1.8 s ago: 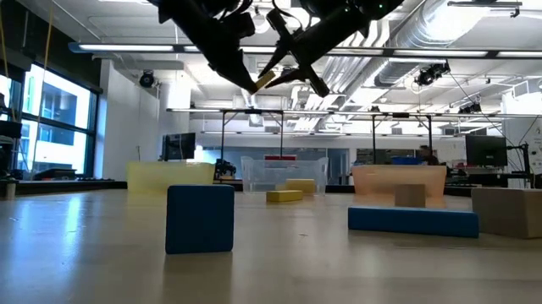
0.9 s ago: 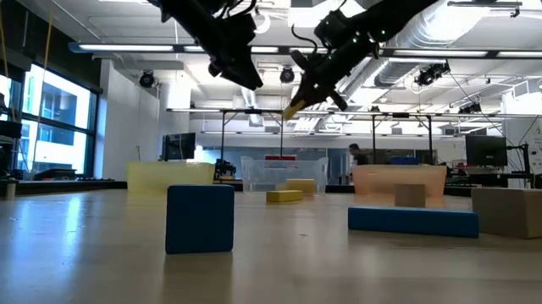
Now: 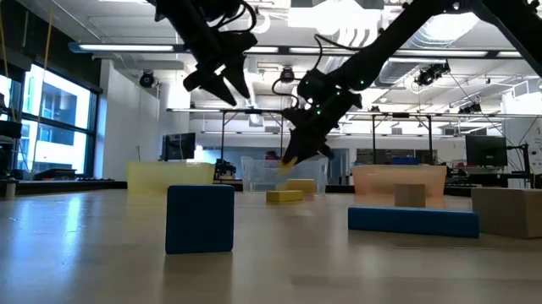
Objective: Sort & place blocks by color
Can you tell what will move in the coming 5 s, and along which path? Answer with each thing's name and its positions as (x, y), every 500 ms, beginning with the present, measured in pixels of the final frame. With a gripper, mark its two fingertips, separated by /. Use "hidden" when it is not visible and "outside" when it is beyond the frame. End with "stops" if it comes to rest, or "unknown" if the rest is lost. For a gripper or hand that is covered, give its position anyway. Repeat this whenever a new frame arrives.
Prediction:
small yellow block: (288, 165) (280, 179) (270, 183) (260, 187) stops
small wooden cube: (410, 196) (410, 196) (410, 196) (410, 196) (410, 196) (410, 196) (410, 196) (410, 196) (410, 196) (399, 188) (345, 150)
robot's left gripper: (236, 104)/(247, 98) (224, 110)/(235, 104) (212, 115)/(221, 111) (214, 112)/(219, 107) (216, 108)/(219, 104) (216, 107)/(219, 102) (216, 107)/(220, 102) (218, 107)/(221, 102) (220, 108)/(224, 103) (225, 108)/(230, 105) (227, 111)/(233, 104)
robot's right gripper: (284, 163)/(285, 164) (282, 165)/(287, 169) (293, 139)/(302, 148) (338, 140)/(350, 145) (389, 140)/(397, 139) (446, 158)/(453, 153) (404, 155)/(418, 159) (394, 163)/(415, 166) (407, 195)/(427, 194) (405, 197)/(414, 197) (341, 152)/(348, 155)

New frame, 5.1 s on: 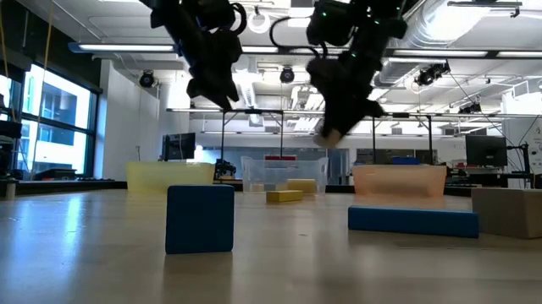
small wooden cube: (327, 137) (284, 89) (282, 72) (286, 71) (283, 68) (279, 65) (275, 62) (255, 91) (200, 134) (187, 164) (188, 168)
robot's left gripper: (230, 109)/(236, 101) (240, 102)/(248, 93) (256, 85)/(259, 75) (269, 67)/(272, 58) (272, 63)/(275, 54) (272, 64)/(274, 57) (272, 63)/(273, 58) (250, 92)/(253, 90) (197, 131)/(201, 131) (183, 161)/(188, 162) (180, 164)/(190, 165)
robot's right gripper: (324, 137)/(331, 141) (281, 87)/(285, 94) (282, 72)/(282, 77) (287, 70)/(285, 74) (278, 58)/(277, 63) (275, 59)/(274, 65) (275, 60)/(274, 66) (277, 71)/(281, 81) (281, 75)/(285, 83) stops

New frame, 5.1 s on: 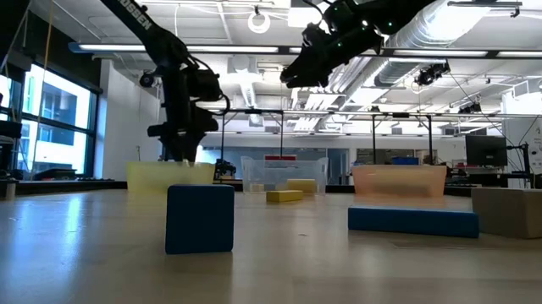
flat yellow block: (285, 196) (285, 196) (285, 196) (285, 196) (285, 196) (281, 192) (274, 178) (271, 146) (282, 152) (291, 173) (289, 188)
robot's left gripper: (180, 164)/(191, 164) (196, 132)/(205, 132) (194, 86)/(201, 81) (169, 94)/(175, 88) (168, 99)/(173, 92) (173, 98)/(178, 91) (182, 95)/(188, 88) (180, 97)/(189, 90) (206, 87)/(217, 79) (219, 74)/(230, 67) (217, 78)/(228, 70)
robot's right gripper: (281, 76)/(286, 86) (280, 76)/(278, 85) (272, 108)/(267, 117) (280, 159)/(270, 161) (295, 193)/(280, 189) (298, 202)/(290, 201) (283, 178)/(280, 178) (268, 136)/(268, 136) (289, 159)/(290, 159) (298, 172)/(299, 172) (295, 167)/(299, 167)

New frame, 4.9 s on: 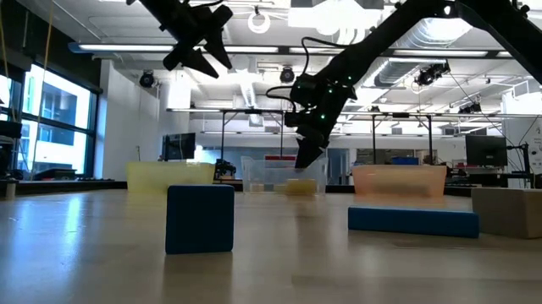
plain wooden block: hidden hidden hidden hidden hidden hidden hidden hidden hidden (74, 165) (167, 135)
robot's left gripper: (218, 76)/(230, 68) (205, 87)/(217, 79) (192, 85)/(200, 72) (146, 80)/(140, 63) (79, 105)/(56, 86) (17, 123)/outside outside outside outside (86, 174)/(69, 175) (179, 138)/(177, 138)
robot's right gripper: (296, 171)/(299, 171) (294, 130)/(297, 131) (298, 93)/(304, 98) (293, 78)/(299, 87) (284, 66)/(291, 77) (283, 63)/(290, 74) (290, 68)/(298, 79) (293, 72)/(301, 82) (293, 73)/(302, 83) (295, 75)/(303, 84) (298, 79)/(303, 85)

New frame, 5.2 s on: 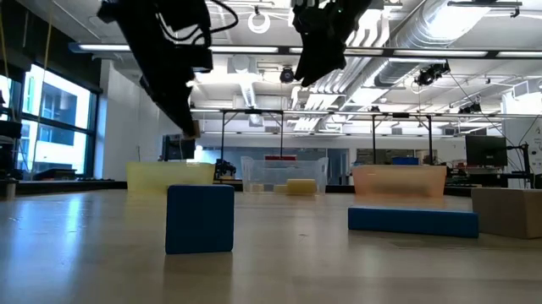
plain wooden block: (191, 129) (189, 133) (182, 146) (175, 161) (168, 179) (157, 185) stops
long blue block: (412, 222) (412, 222) (412, 222) (412, 222) (412, 222) (412, 222) (412, 222) (412, 222) (412, 222) (410, 221) (376, 208)
robot's left gripper: (191, 134)/(192, 135) (188, 135)/(193, 136) (173, 146)/(178, 148) (176, 158)/(183, 159) (176, 159)/(184, 160) (180, 139)/(187, 139) (181, 125)/(185, 122) stops
robot's right gripper: (296, 81)/(303, 87) (299, 87)/(306, 92) (295, 84)/(302, 89) (293, 83)/(301, 89) (283, 70)/(292, 81) (280, 46)/(292, 65) (308, 59)/(324, 83) (345, 112)/(357, 133) (407, 177)/(406, 186) (432, 231)/(434, 225) (418, 226)/(420, 225)

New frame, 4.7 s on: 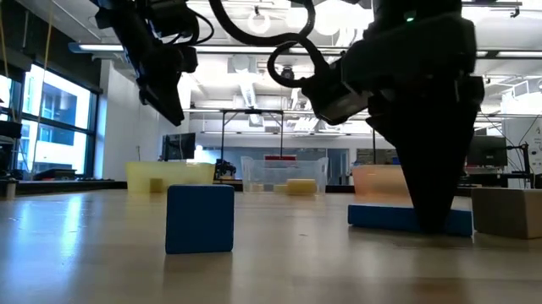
long blue block: (409, 220) (354, 201) (320, 157) (335, 144) (350, 136) (366, 144) (378, 155) (386, 170) (390, 180) (391, 185) (391, 185)
robot's left gripper: (179, 125)/(181, 120) (179, 124)/(182, 120) (179, 124)/(182, 120) (180, 124)/(182, 120) (179, 125)/(182, 121) (179, 125)/(182, 121) (178, 125)/(183, 120) (175, 126)/(183, 120) (161, 131)/(171, 125) (136, 129)/(147, 118) (85, 114)/(94, 98)
robot's right gripper: (433, 232)/(435, 230) (374, 209)/(377, 208) (333, 162)/(334, 160) (339, 145)/(339, 143) (359, 139)/(360, 137) (373, 145)/(376, 145) (386, 155)/(389, 155) (391, 166)/(394, 165) (392, 163)/(397, 163) (368, 139)/(373, 140) (339, 117)/(344, 118)

